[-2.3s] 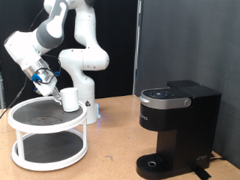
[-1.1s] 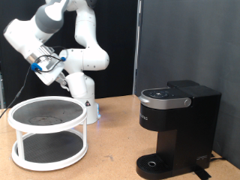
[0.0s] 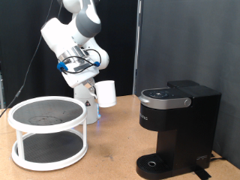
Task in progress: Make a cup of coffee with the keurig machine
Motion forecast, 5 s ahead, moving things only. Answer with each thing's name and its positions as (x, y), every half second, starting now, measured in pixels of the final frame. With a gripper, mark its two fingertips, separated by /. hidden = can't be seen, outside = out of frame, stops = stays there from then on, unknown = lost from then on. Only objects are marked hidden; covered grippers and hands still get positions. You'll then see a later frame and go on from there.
white mug: (105, 94) (107, 106) (110, 120) (113, 134) (122, 140) (133, 144) (144, 147) (148, 149) (149, 152) (149, 155) (149, 155)
gripper: (94, 90)/(94, 90) (97, 95)/(97, 95) (100, 113)/(100, 113) (103, 127)/(103, 127) (110, 135)/(110, 135) (121, 139)/(121, 139) (133, 140)/(133, 140) (138, 142)/(138, 142) (138, 143)/(138, 143) (139, 140)/(137, 145) (140, 138)/(137, 146)

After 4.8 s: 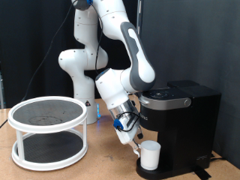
gripper: (140, 139)/(137, 146) (140, 136)/(137, 146) (140, 133)/(138, 143) (139, 132)/(137, 142) (133, 123)/(132, 133) (130, 111)/(128, 121) (134, 97)/(136, 105) (138, 79)/(140, 86) (139, 65)/(141, 70) (141, 60)/(146, 60) (145, 59)/(154, 56)

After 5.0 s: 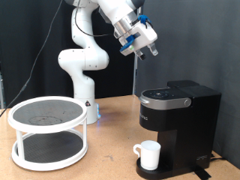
gripper: (145, 59)/(154, 56) (136, 58)/(149, 57) (143, 51)/(158, 53) (150, 55)/(164, 58) (150, 59)/(165, 63) (151, 68)/(159, 71) (154, 76)/(154, 76) (156, 85)/(156, 85) (156, 91)/(156, 92) (157, 92)/(157, 92) (163, 82)/(163, 82)

